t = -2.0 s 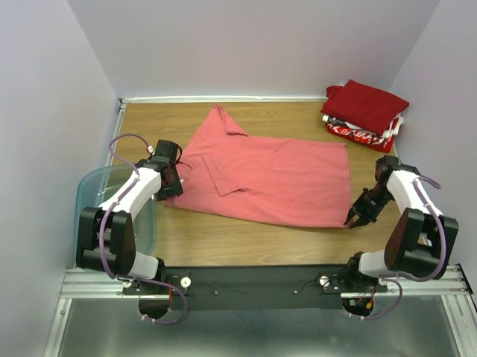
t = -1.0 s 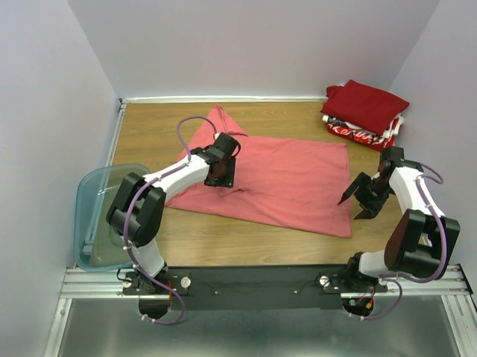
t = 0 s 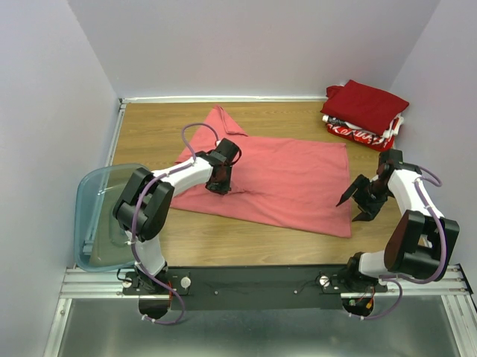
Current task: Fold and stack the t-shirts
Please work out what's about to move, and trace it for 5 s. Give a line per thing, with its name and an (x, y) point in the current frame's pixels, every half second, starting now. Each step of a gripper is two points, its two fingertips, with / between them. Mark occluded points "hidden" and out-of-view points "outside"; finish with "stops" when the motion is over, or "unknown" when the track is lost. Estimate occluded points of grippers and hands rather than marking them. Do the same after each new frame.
pink t-shirt: (263, 176) (263, 176) (263, 176) (263, 176) (263, 176) (263, 176) (263, 176) (263, 179) (264, 186) (265, 193) (266, 196)
robot's left gripper: (222, 193)/(223, 193) (233, 175)/(233, 175) (239, 169)/(239, 169) (242, 168)/(243, 169) (246, 167)/(250, 168) (258, 166)/(262, 166) (225, 150)/(230, 150) (217, 172)/(222, 172) (215, 177)/(220, 176) (216, 186)/(221, 186) (220, 165)/(227, 165)
robot's right gripper: (338, 206)/(352, 219) (338, 206)/(352, 220) (337, 208)/(351, 222) (337, 208)/(350, 222) (336, 208)/(350, 222) (336, 207)/(350, 221) (341, 178)/(355, 191) (329, 178)/(343, 189) (327, 190)/(340, 202) (331, 208)/(346, 221) (341, 185)/(357, 198)

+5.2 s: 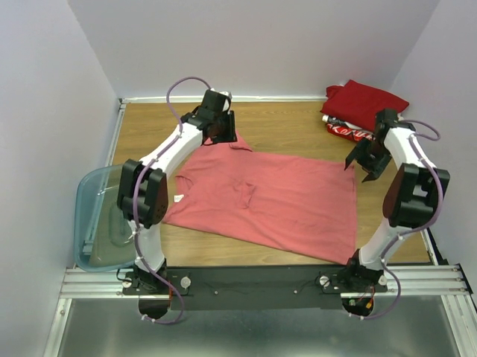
pink t-shirt: (266, 197) (266, 197) (266, 197) (266, 197) (266, 197) (266, 196) (265, 195) (265, 195) (263, 201) (265, 209) (265, 212)
robot's left gripper: (228, 141)/(236, 140) (221, 125)/(229, 123) (214, 121)/(229, 116) (217, 122)/(228, 117) (220, 122)/(228, 118) (227, 120)/(227, 120) (225, 122)/(225, 122) (219, 113)/(219, 113) (212, 131)/(212, 131) (204, 158)/(204, 158) (200, 173)/(200, 173)
robot's right gripper: (347, 170)/(362, 181) (349, 156)/(361, 165) (346, 158)/(356, 165) (344, 162)/(351, 168) (345, 164)/(350, 168) (347, 167)/(347, 167) (347, 168)/(347, 168) (353, 166)/(353, 166) (353, 185)/(353, 185) (355, 198)/(355, 198) (357, 202)/(357, 202)

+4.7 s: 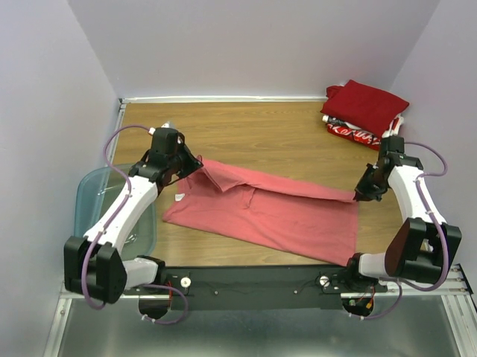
robot's left gripper: (202, 164)/(202, 164) (200, 177)/(200, 177) (197, 190)/(197, 190) (185, 205)/(202, 192) (193, 189)/(211, 182) (199, 190)/(217, 184) (201, 188)/(218, 184) (201, 188)/(219, 184) (202, 186)/(219, 183) (203, 182)/(220, 179) (192, 174)/(212, 173)
robot's right gripper: (356, 199)/(356, 199) (357, 202)/(357, 202) (359, 206)/(359, 206) (355, 201)/(372, 213) (300, 189)/(314, 194) (240, 210)/(249, 210) (230, 219)/(236, 219) (231, 220)/(231, 220) (237, 220)/(237, 220) (239, 225)/(239, 225) (250, 215)/(268, 218)

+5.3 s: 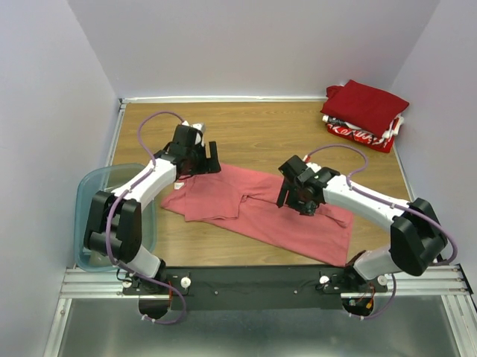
pink t-shirt: (263, 210) (263, 206) (261, 195) (260, 189) stops
robot's left gripper: (200, 171)/(220, 170) (208, 184)/(227, 182) (207, 154)/(225, 152) (204, 141)/(223, 139) (202, 157)/(221, 155) (202, 159)/(221, 157) (201, 162)/(220, 160) (202, 165)/(221, 163) (203, 161)/(222, 160) (204, 149)/(223, 147) (205, 159)/(223, 156)
robot's right gripper: (280, 206)/(299, 213) (284, 216)/(303, 222) (269, 202)/(287, 207) (291, 193)/(308, 200) (305, 207)/(321, 213) (312, 213)/(323, 217) (318, 217)/(319, 217) (320, 218)/(320, 218) (320, 221)/(321, 221) (308, 209)/(329, 216) (307, 210)/(326, 216)

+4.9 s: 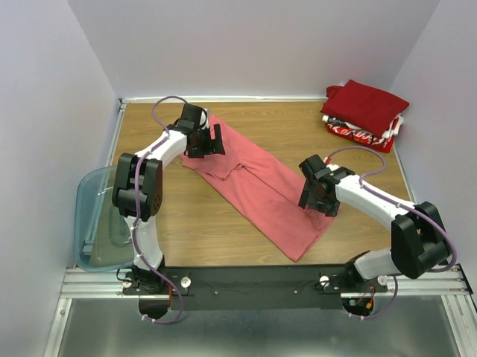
pink t-shirt: (258, 186) (258, 182) (259, 179) (259, 178) (259, 178) (259, 177) (259, 173) stops
robot's left gripper: (205, 156)/(223, 153) (207, 157)/(225, 154) (212, 144)/(230, 143) (214, 139)/(233, 137) (219, 146)/(238, 145) (222, 157)/(240, 156) (225, 149)/(243, 150) (227, 143)/(245, 148) (225, 144)/(243, 148) stops
robot's right gripper: (306, 207)/(325, 214) (308, 220)/(327, 227) (302, 224)/(320, 232) (301, 205)/(318, 214) (307, 206)/(325, 213) (308, 215)/(325, 222) (295, 222)/(311, 230) (281, 229)/(298, 235) (291, 208)/(309, 214) (294, 208)/(312, 214) (291, 216)/(306, 222)

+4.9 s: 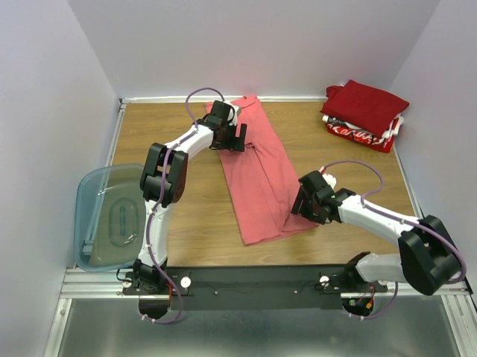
pink t-shirt: (258, 172) (256, 175) (255, 177) (255, 177) (255, 177) (255, 177) (255, 177) (255, 177) (255, 177) (255, 177) (254, 184)
robot's left gripper: (225, 148)/(243, 150) (226, 148)/(244, 151) (222, 144)/(241, 147) (215, 176)/(236, 177) (226, 218)/(248, 216) (219, 229)/(242, 223) (215, 240)/(237, 234) (216, 246)/(233, 243) (221, 248)/(231, 246) (229, 247)/(229, 247) (232, 256)/(232, 256)
robot's right gripper: (293, 213)/(309, 219) (282, 222)/(298, 230) (285, 222)/(301, 229) (299, 230)/(315, 235) (305, 239)/(318, 242) (301, 237)/(313, 239) (301, 239)/(308, 240) (302, 241)/(302, 241) stops

